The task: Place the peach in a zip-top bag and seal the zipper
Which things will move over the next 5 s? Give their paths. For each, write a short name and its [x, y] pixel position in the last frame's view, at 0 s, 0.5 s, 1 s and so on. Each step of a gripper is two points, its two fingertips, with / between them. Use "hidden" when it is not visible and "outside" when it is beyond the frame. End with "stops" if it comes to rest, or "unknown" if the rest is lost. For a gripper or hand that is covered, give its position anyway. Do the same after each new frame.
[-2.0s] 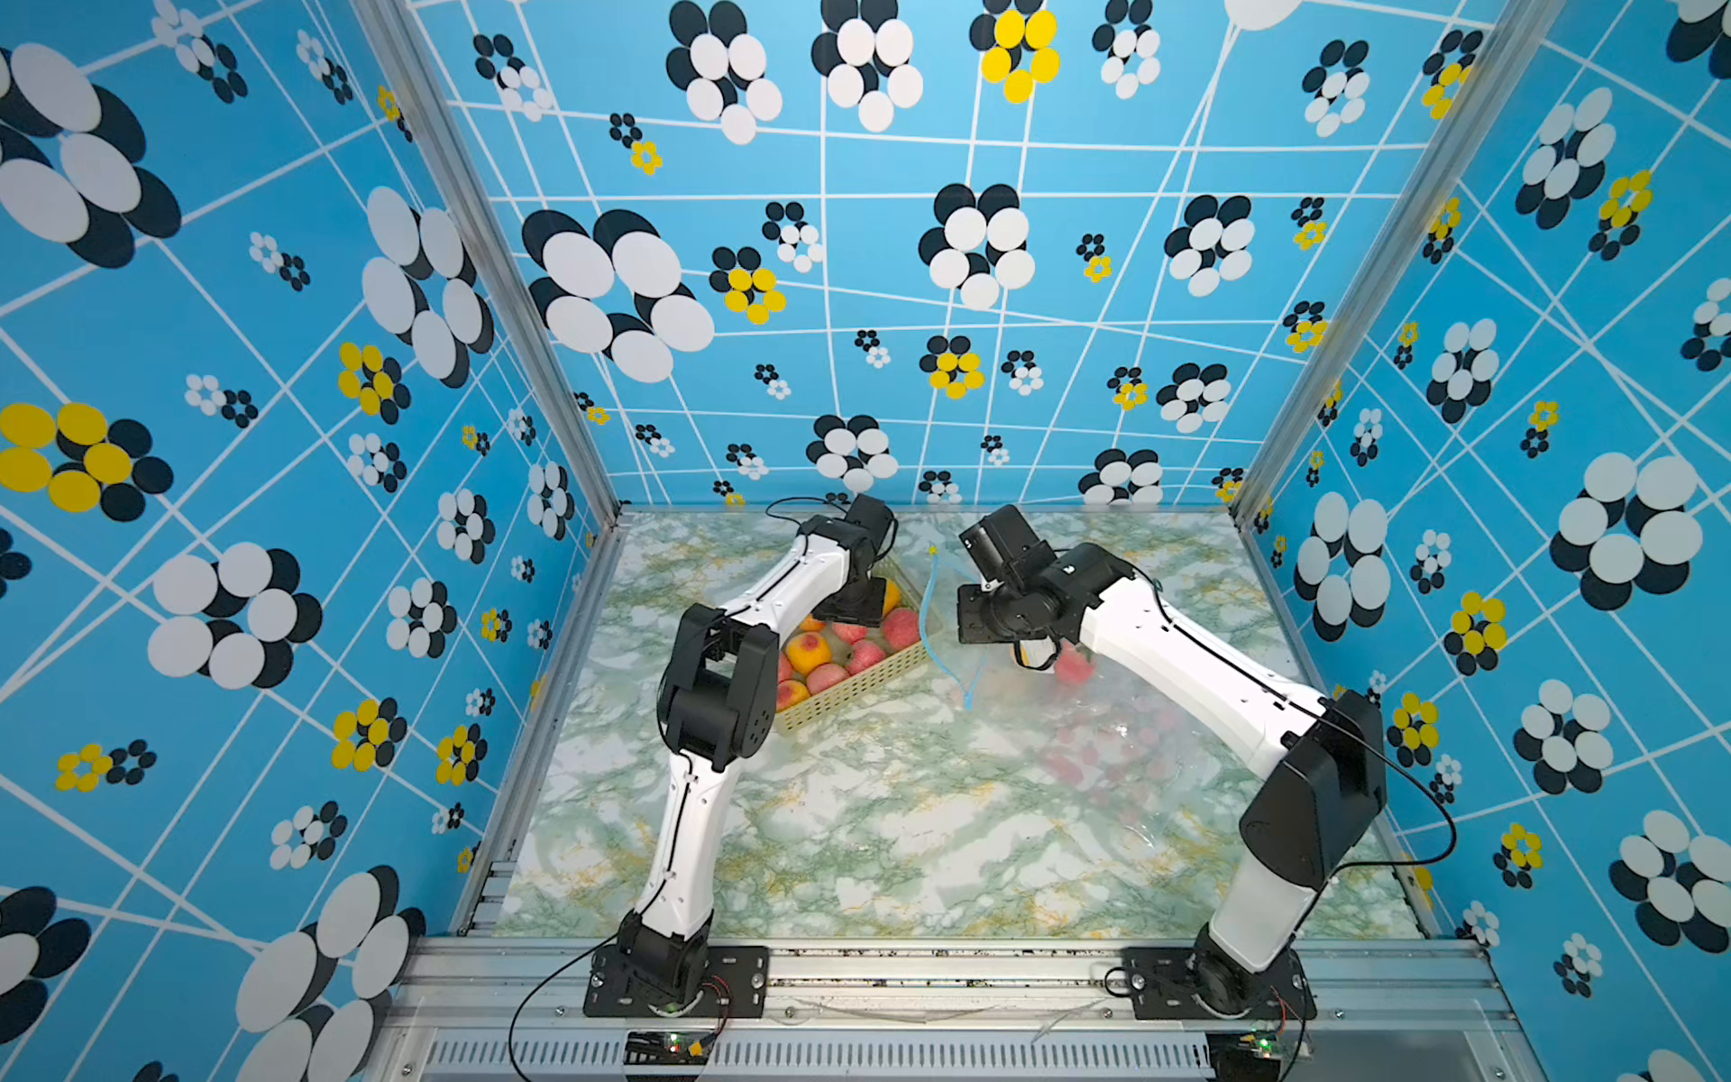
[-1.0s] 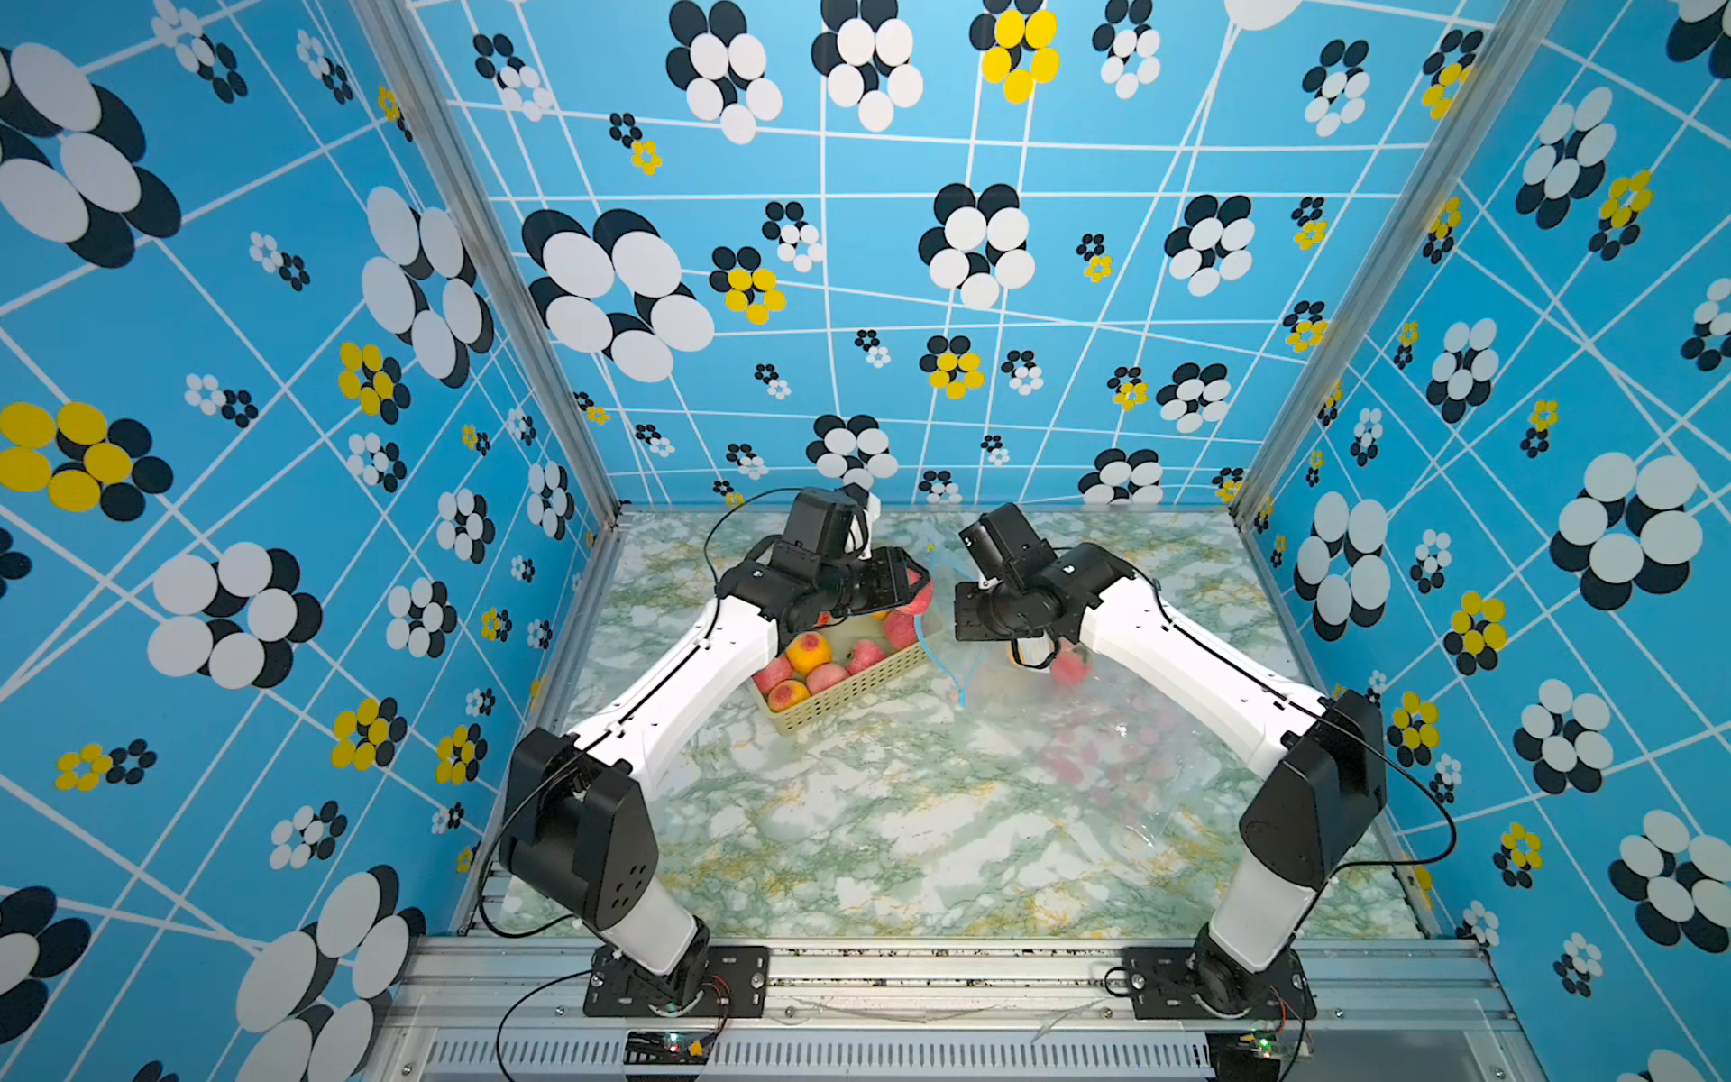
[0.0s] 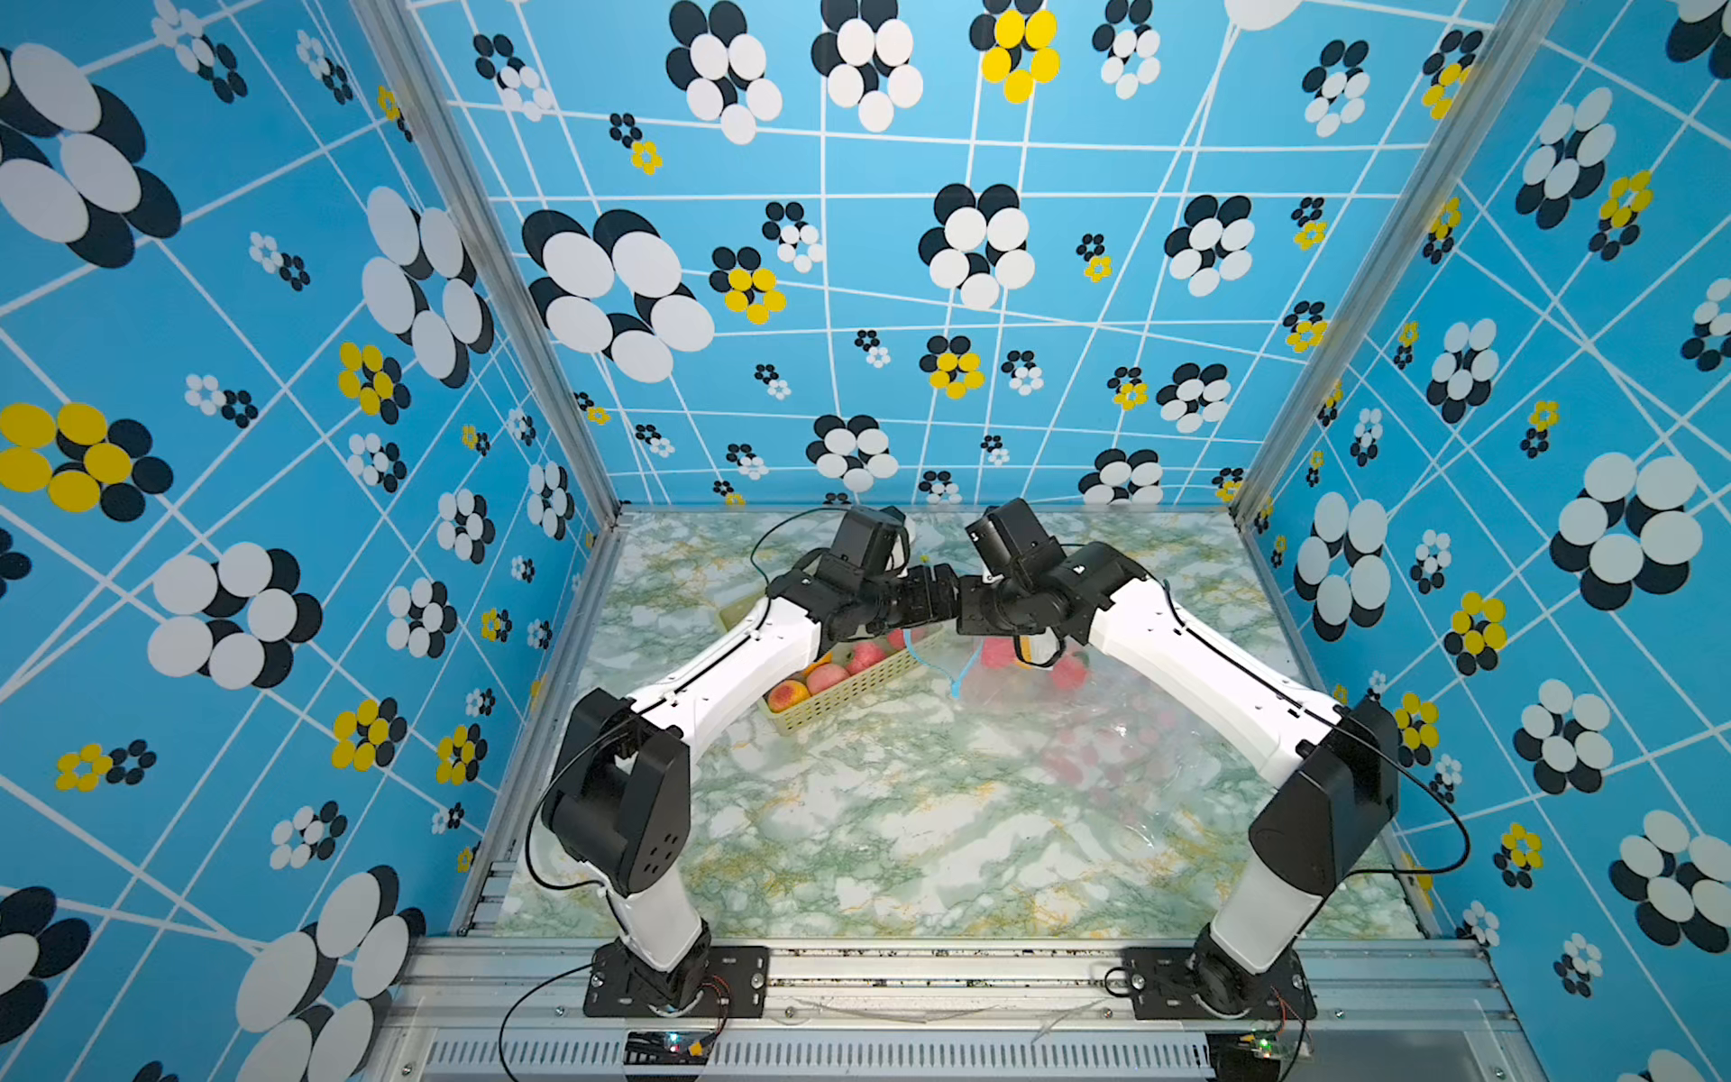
pink peach: [1001, 652] [1016, 662] [1032, 671] stops
yellow-red peach: hidden hidden hidden hidden [811, 617] [809, 615] [811, 615] [814, 616] [821, 596] [867, 585] [933, 606]
robot's left gripper: [920, 608]/[970, 596] [865, 582]/[930, 573] [794, 622]/[857, 612] [788, 637]/[835, 633] [785, 618]/[833, 615] [791, 603]/[839, 602] [790, 610]/[837, 609] [794, 609]/[833, 609] [801, 598]/[835, 596] [834, 579]/[867, 571] [919, 611]/[953, 606]

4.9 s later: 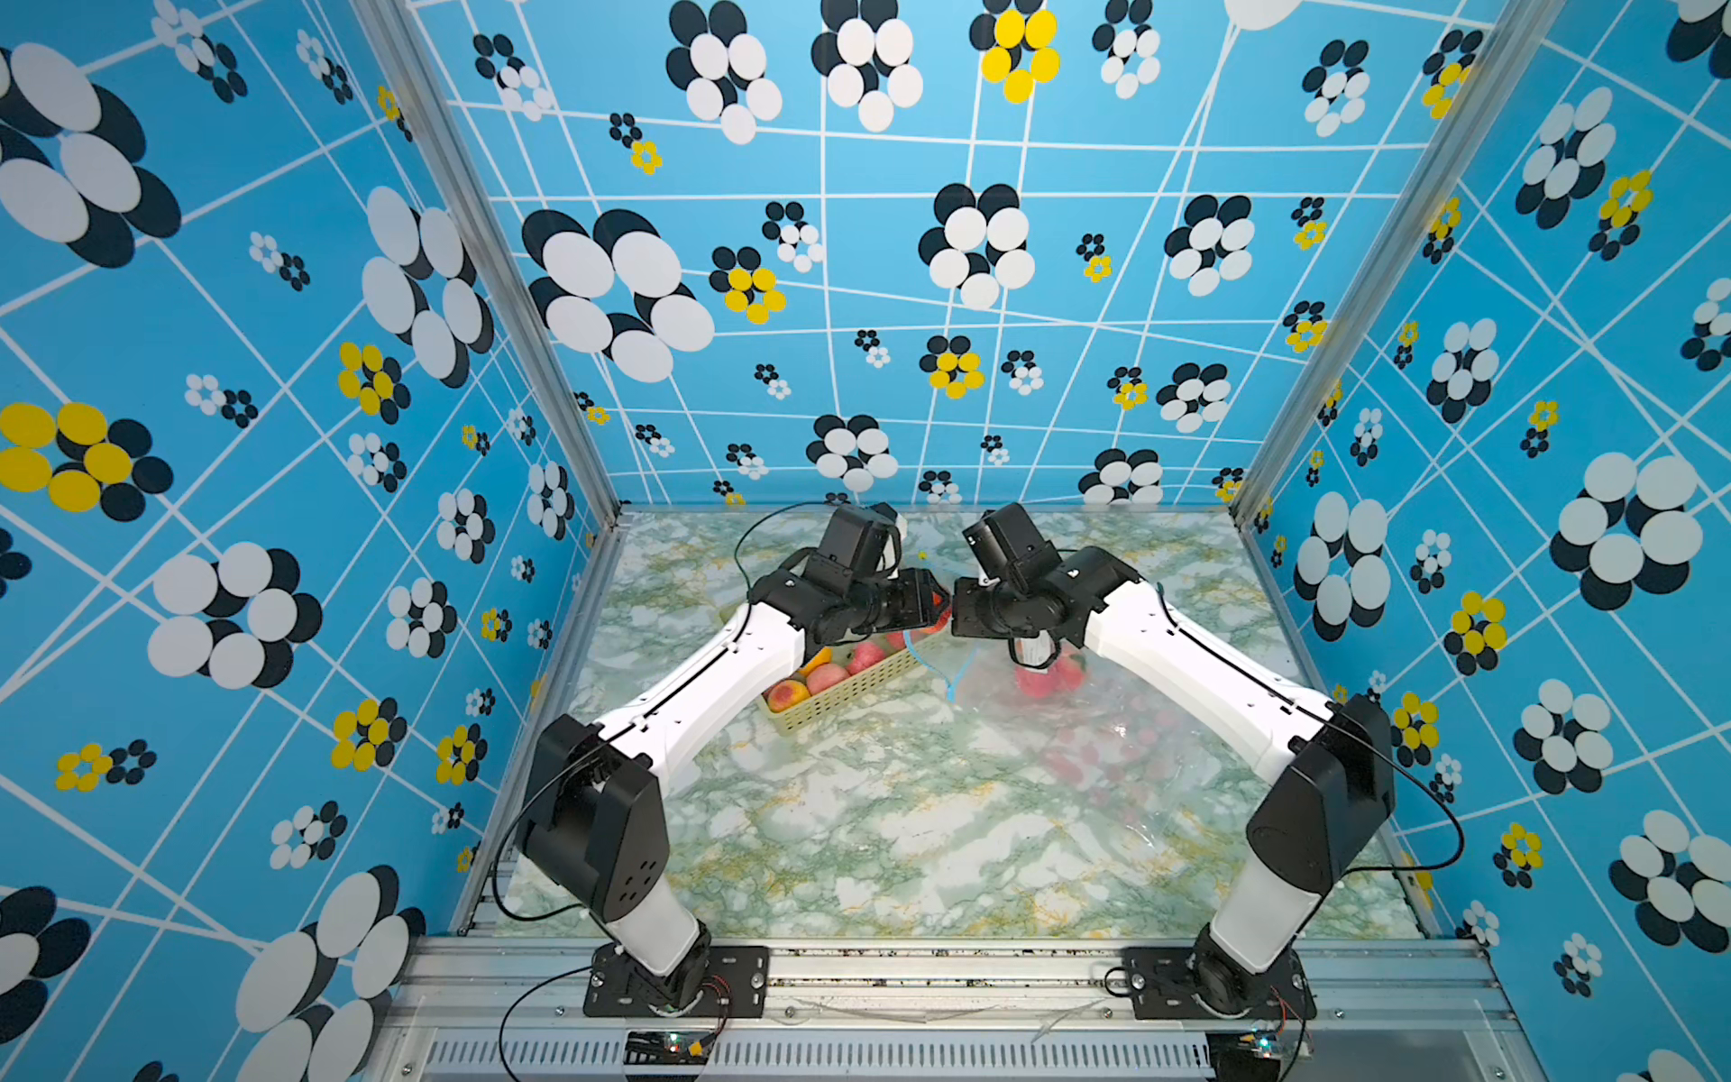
clear bag with blue zipper: [1020, 655] [1021, 651] [1021, 646] [1006, 631] [978, 620] [986, 655] [992, 688] [977, 697] [965, 697] [960, 686] [955, 678]
pink peach: [1036, 676] [1033, 676] [1030, 676] [1018, 672] [985, 677] [989, 710] [991, 742] [974, 748] [962, 749] stops
yellow-red peach: [933, 606] hidden hidden [1009, 637] [962, 641] [948, 670] [934, 699] [910, 715] [894, 722] [894, 714] [895, 708]
red-pink peach: [1066, 671] [1067, 671] [1068, 672] [1048, 666] [997, 656] [992, 692] [985, 725] [956, 727] stops
orange peach: hidden hidden [1058, 640] [1037, 633] [971, 632] [963, 680] [953, 726] [932, 742] [917, 748] [916, 738] [916, 732]
robot's left gripper: [913, 605]/[947, 600] [913, 621]/[968, 612] [899, 581]/[956, 575] [788, 563]/[848, 550] [752, 567]/[815, 560] [768, 560]/[829, 574] [837, 571]/[873, 618] [874, 623]/[891, 695] [851, 626]/[870, 688] [893, 644]/[900, 693] [899, 634]/[902, 643]
robot's right gripper: [965, 614]/[966, 614] [970, 610]/[971, 610] [972, 605]/[973, 605] [986, 587]/[987, 586] [1012, 569]/[1013, 569] [1030, 595]/[1031, 594] [1013, 628]/[1013, 628] [977, 643]/[977, 642] [971, 618]/[971, 618] stops

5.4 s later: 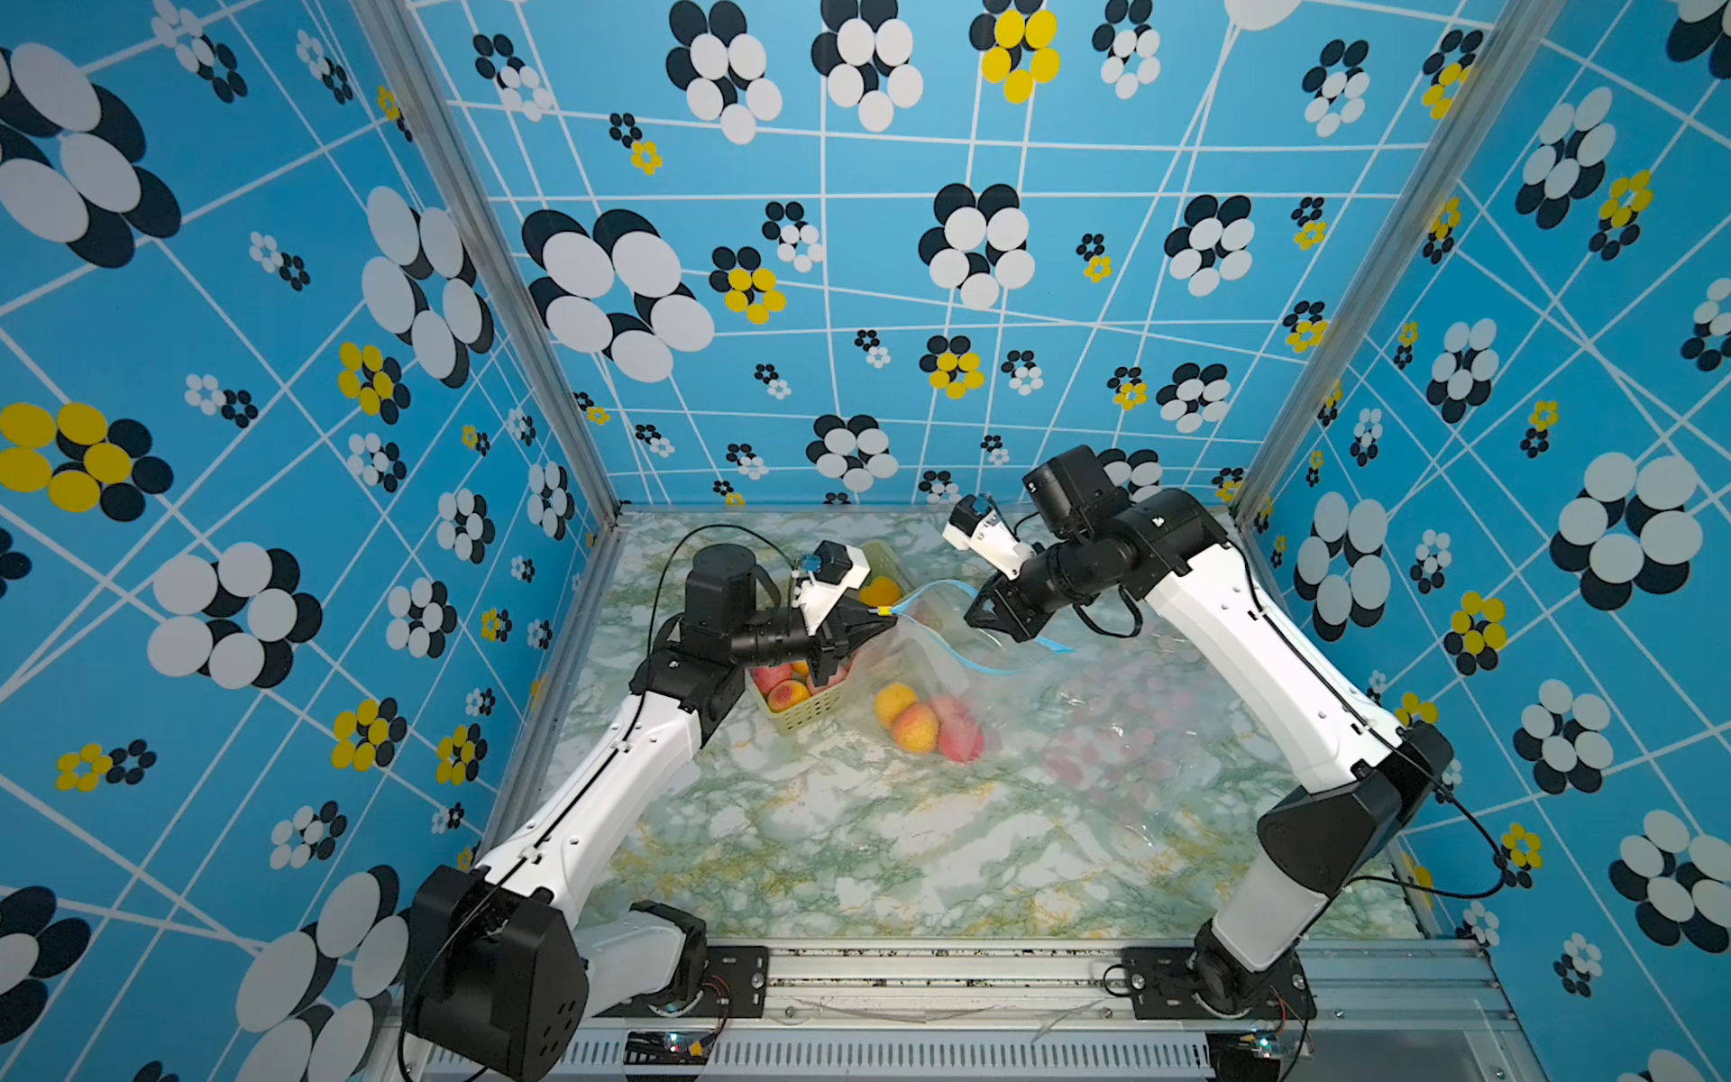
yellow-red peach: [895, 703] [890, 703] [863, 711] stops
red-pink peach: [947, 717] [944, 711] [914, 714] stops
robot's right gripper: [968, 621]/[973, 616] [1009, 615]/[1022, 605] [991, 565]/[1009, 551] [892, 602]/[902, 579] [869, 614]/[875, 592] [867, 607]/[872, 587] [871, 605]/[872, 598] stops

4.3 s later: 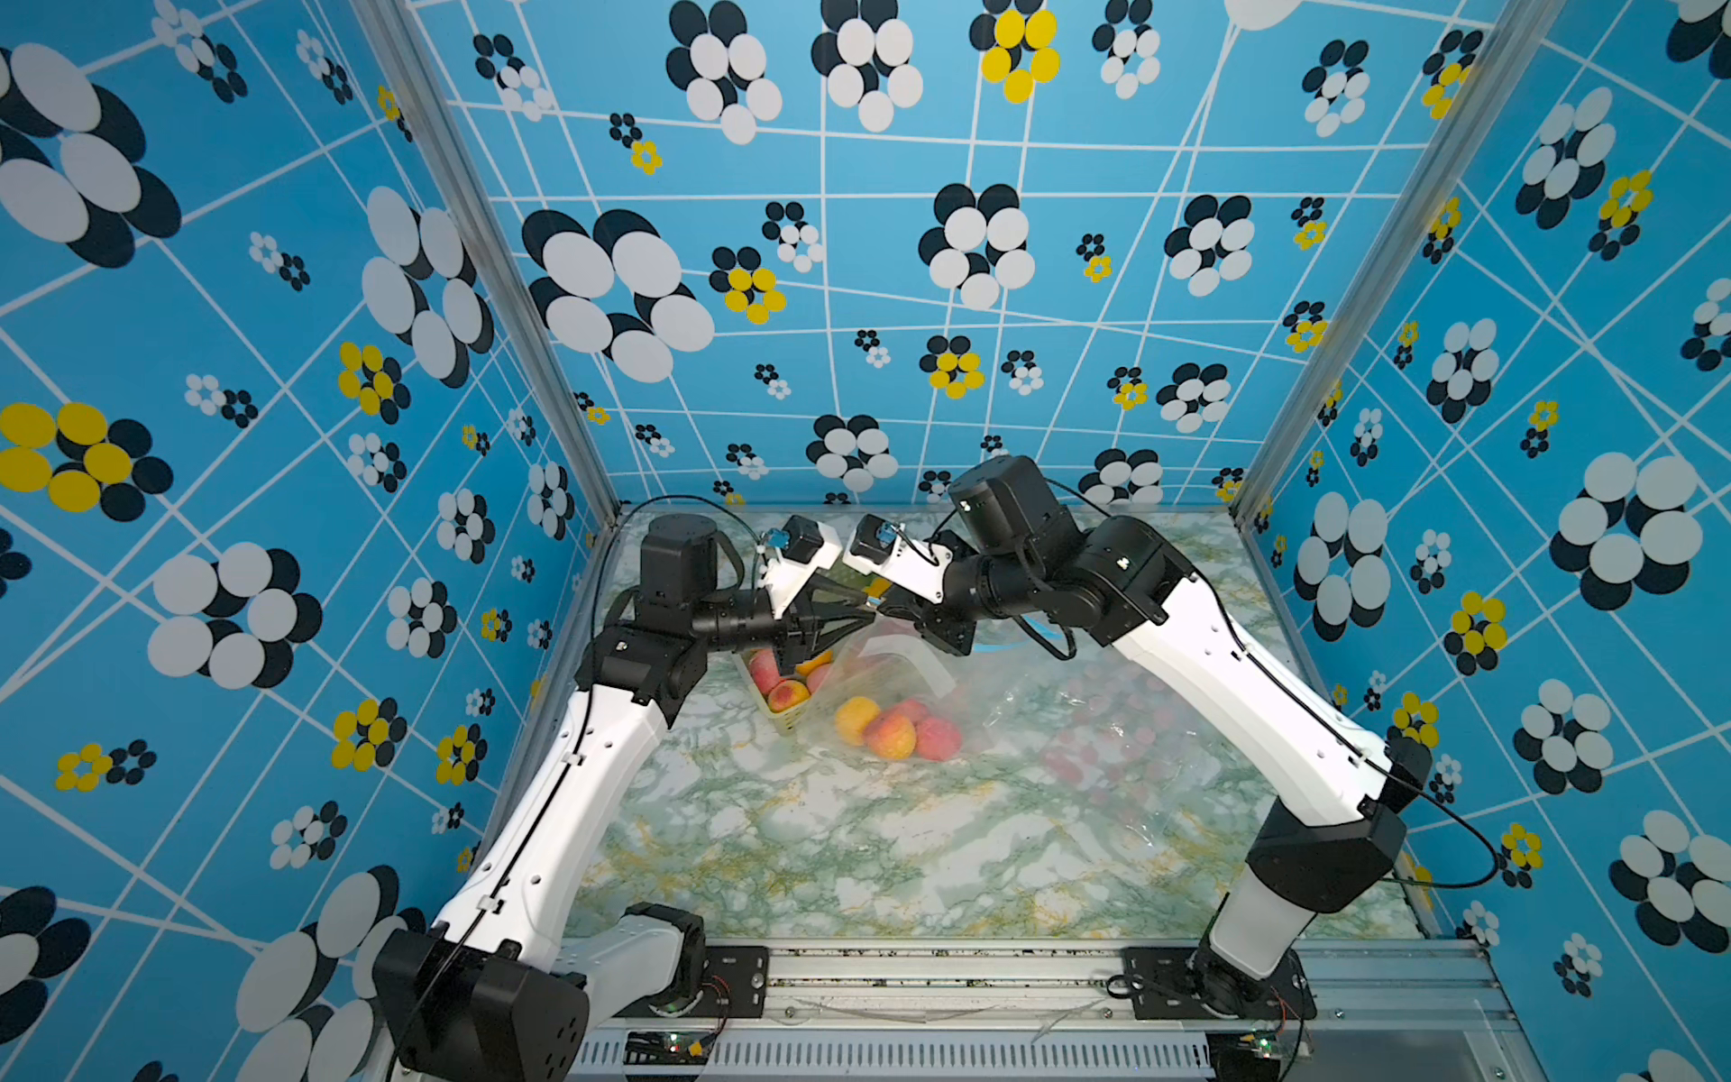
pink peach: [936, 738] [937, 741] [938, 743] [930, 762] [929, 774] [939, 761] [947, 741] [947, 726] [953, 720] stops
robot's left gripper: [866, 598]/[874, 616] [875, 602]/[879, 619] [878, 607]/[878, 610] [871, 599]/[872, 601] [862, 589]/[863, 591] [848, 585]/[849, 586] [840, 588]/[841, 589] [824, 583]/[825, 585] [815, 573]/[840, 602] [840, 523]/[881, 573] [897, 565]/[934, 619]
robot's right gripper: [882, 609]/[884, 604] [880, 612]/[881, 607] [881, 613]/[882, 607] [896, 612]/[898, 605] [925, 629]/[927, 622] [974, 632]/[977, 626] [1012, 625]/[1015, 620] [1035, 617]/[1040, 613] [1039, 621]/[1043, 616] [1023, 616]/[1026, 611] [1020, 608]/[1023, 604]

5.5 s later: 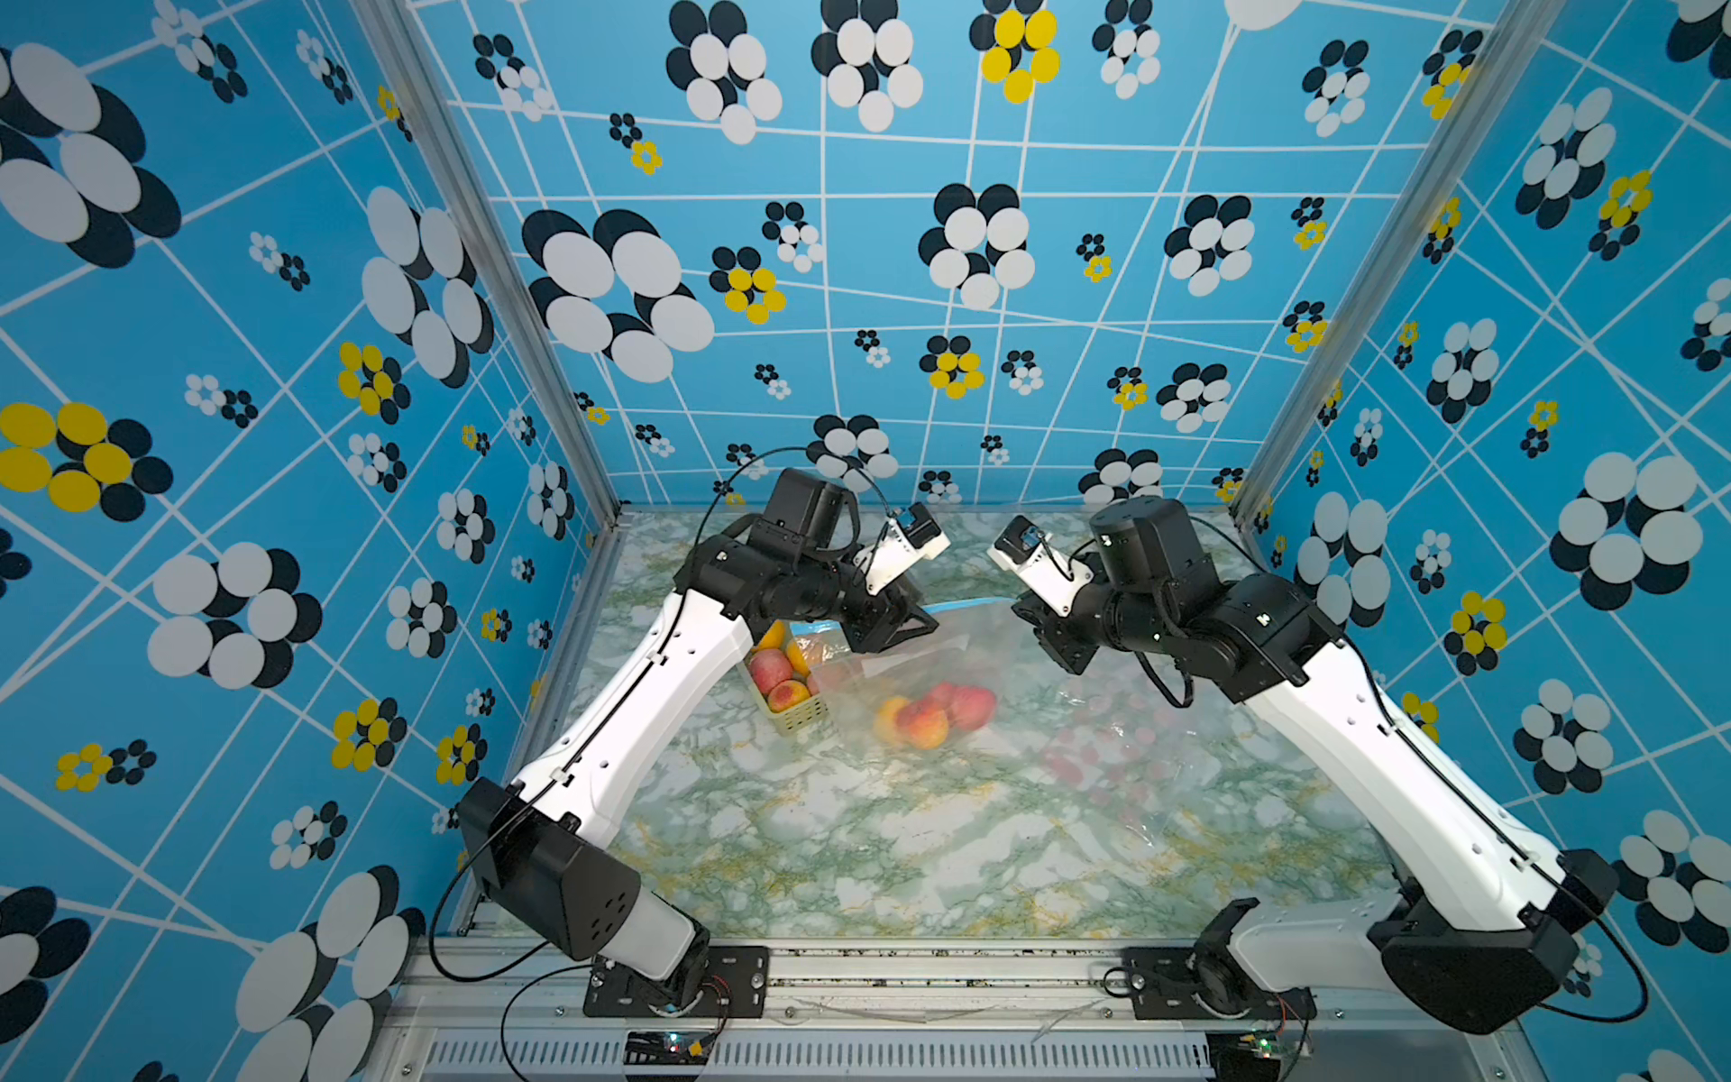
clear bag with blue zipper: [920, 679] [917, 668] [819, 533] [644, 500] [679, 544] [696, 549] [709, 553] stops
pink peach: [968, 706] [971, 684] [887, 527] [657, 509] [706, 549] [723, 558] stops
yellow-red peach: [895, 720] [898, 720] [863, 614] [638, 595] [690, 625] stops
red-pink peach: [944, 701] [941, 692] [876, 560] [657, 549] [698, 582] stops
orange peach: [925, 725] [928, 714] [882, 582] [657, 563] [706, 592] [708, 597] [709, 601] [709, 601] [709, 601] hidden hidden
robot's left gripper: [920, 600]/[936, 628] [928, 601]/[929, 603] [784, 476]/[786, 476] [647, 437]/[650, 437] [653, 489]/[656, 488] [694, 496]/[704, 496] [662, 496]/[728, 488] [629, 529]/[706, 515] [617, 582]/[691, 556] [628, 598]/[699, 572] [635, 606]/[703, 579]
robot's right gripper: [1016, 609]/[1019, 605] [1003, 622]/[1031, 588] [1035, 581]/[1109, 539] [1024, 565]/[1102, 539] [1029, 554]/[1109, 534] [1035, 551]/[1116, 533] [1036, 553]/[1118, 542] [1028, 598]/[1086, 601] [1019, 571]/[1064, 584] [1034, 575]/[1073, 590] [1040, 595]/[1055, 601]

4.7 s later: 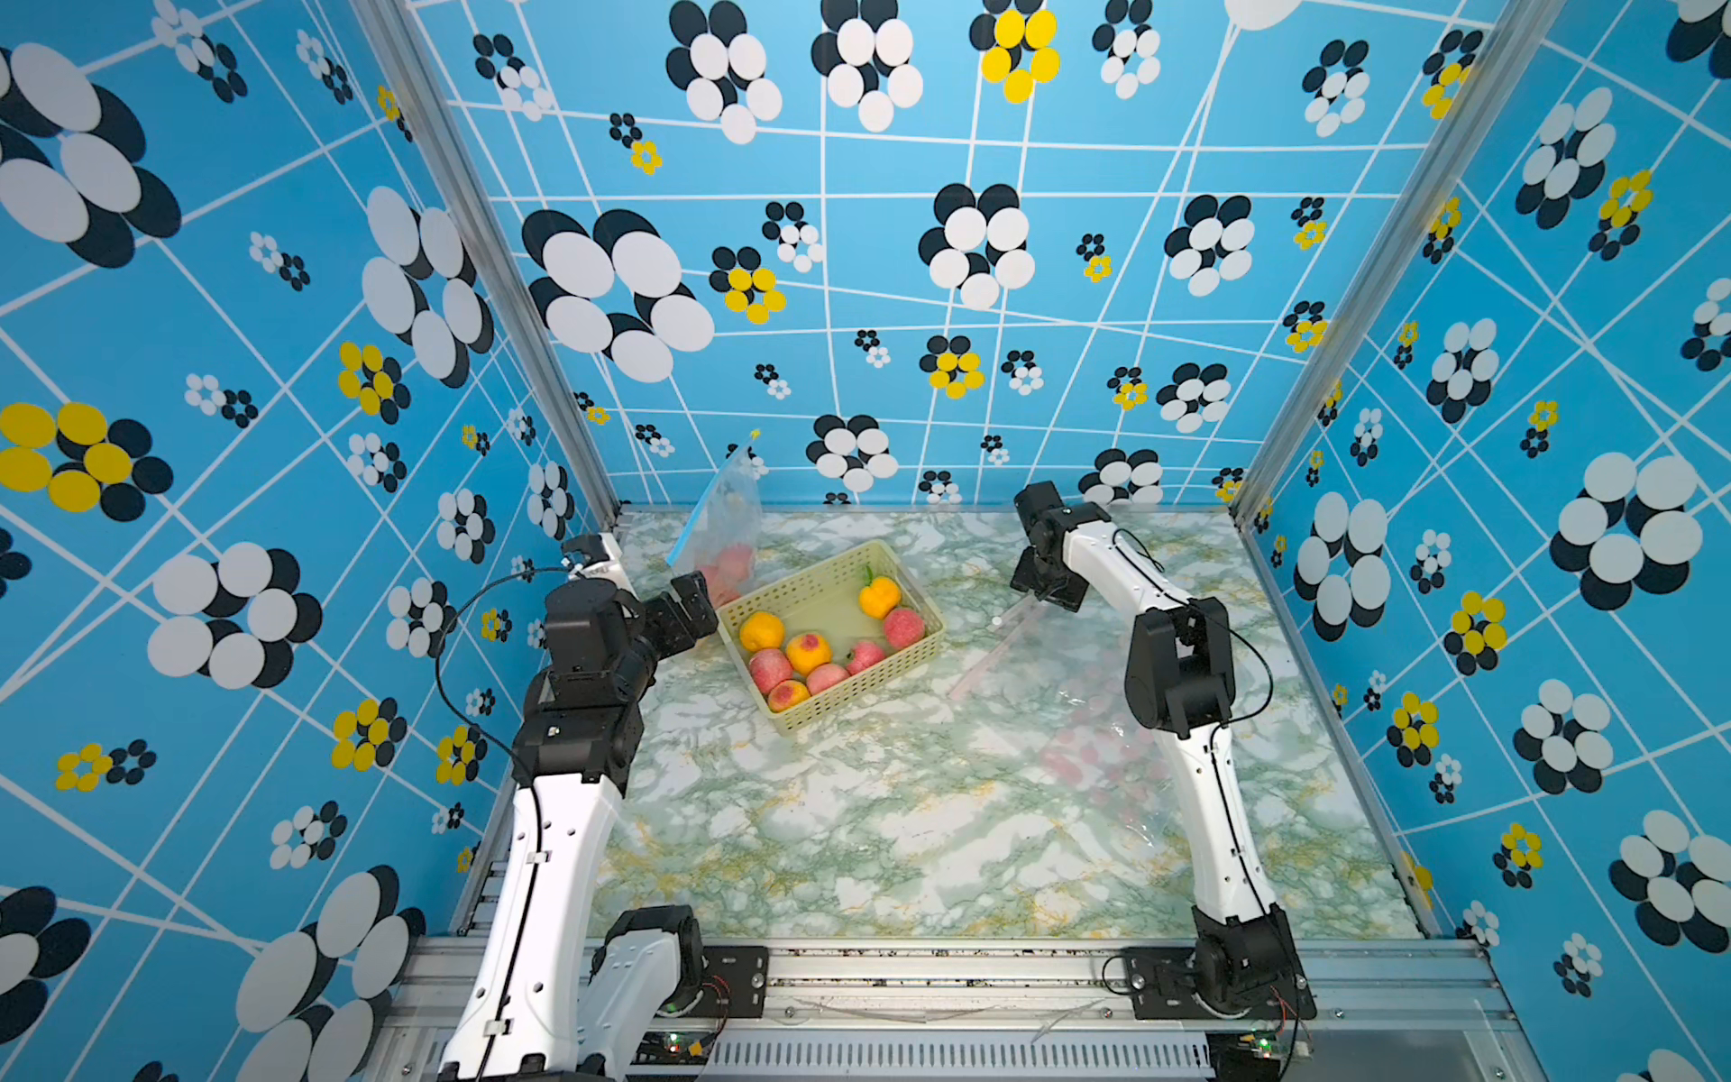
clear bag with pink zipper: [1104, 725] [1106, 720] [1112, 711] [1112, 694] [1108, 671] [1106, 660] [1102, 658] [1096, 657] [1093, 655] [1090, 652] [1077, 647]
robot's left gripper: [632, 604]/[701, 578] [639, 606]/[707, 579] [674, 597]/[741, 577] [784, 591]/[837, 580] [912, 562]/[957, 557] [983, 564]/[1013, 561] [998, 581]/[1019, 578] [1013, 580]/[1015, 579] [1008, 582]/[1010, 582] stops
robot's right gripper: [1030, 588]/[1066, 602] [1047, 601]/[1054, 603] [1045, 584]/[1047, 584] [1023, 595]/[1025, 596] [1019, 600]/[1022, 600] [1015, 604]/[1018, 604] [1010, 607]/[1013, 607] [1007, 613]/[1011, 612] [1017, 613]/[1026, 613] [1008, 614]/[1032, 618] [1007, 629]/[1008, 629]

